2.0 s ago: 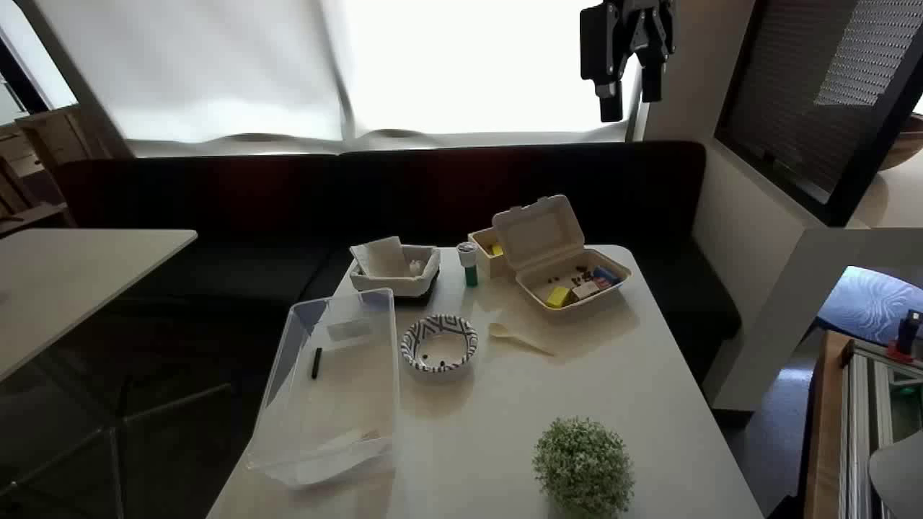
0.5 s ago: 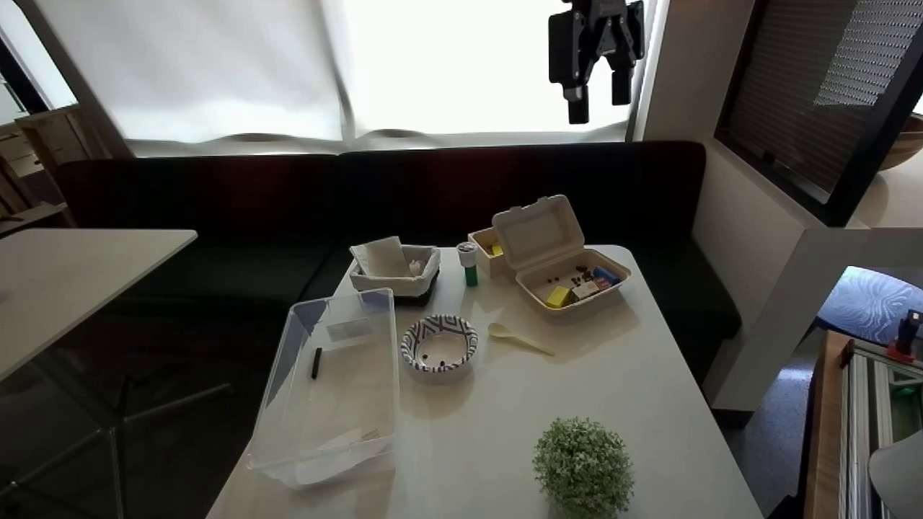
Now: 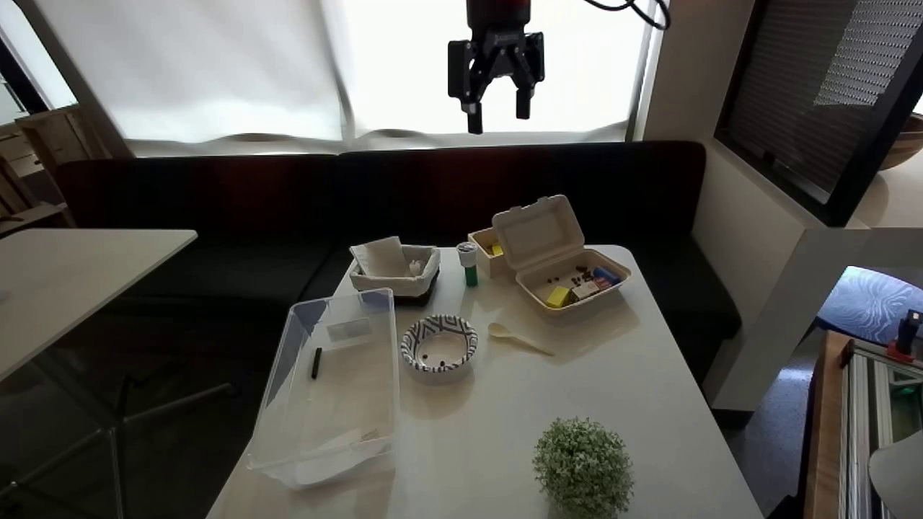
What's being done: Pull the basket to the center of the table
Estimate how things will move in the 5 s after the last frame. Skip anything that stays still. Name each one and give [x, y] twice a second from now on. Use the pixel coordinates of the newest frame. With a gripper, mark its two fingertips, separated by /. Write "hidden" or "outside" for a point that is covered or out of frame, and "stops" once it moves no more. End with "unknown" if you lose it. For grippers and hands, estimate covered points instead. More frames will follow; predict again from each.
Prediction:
gripper: [520, 120]/[477, 133] [452, 142]/[403, 151] [420, 161]/[371, 165] [406, 173]/[357, 173] [411, 180]/[364, 179] [410, 221]/[368, 218] [415, 244]/[378, 238] [440, 252]/[405, 247] [451, 261]/[418, 258] [455, 274]/[421, 272] [468, 275]/[435, 277]

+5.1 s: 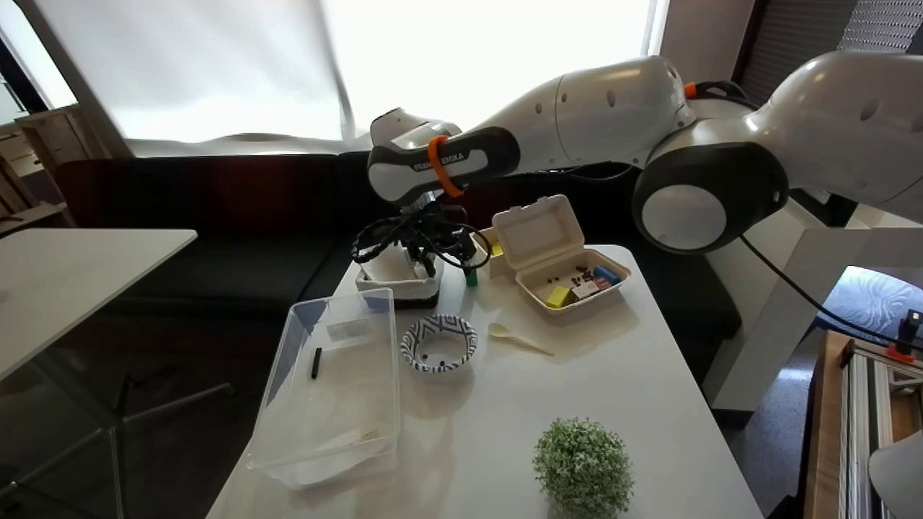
dark basket with white liner: [399, 278] [399, 279] [405, 281] [418, 284] [424, 285] [424, 285] [424, 286] [425, 287] [444, 295] [463, 304] [466, 307]
patterned paper bowl: [438, 347] [438, 347] [438, 347] [438, 347] [438, 347] [438, 347] [438, 347] [438, 347] [443, 360] [448, 374] [450, 376]
cream plastic spoon: [518, 339] [518, 339] [518, 339] [518, 339] [518, 339] [518, 339] [518, 339] [518, 339] [527, 344] [537, 350] [542, 352]
gripper: [468, 273]/[435, 275] [462, 274]/[429, 274] [471, 280]/[438, 281] [489, 271]/[456, 278] [508, 265]/[475, 280] [484, 263]/[449, 271] [486, 263]/[452, 272] [492, 281]/[458, 289] [516, 286]/[483, 303] [531, 285]/[500, 308] [533, 284]/[500, 308]

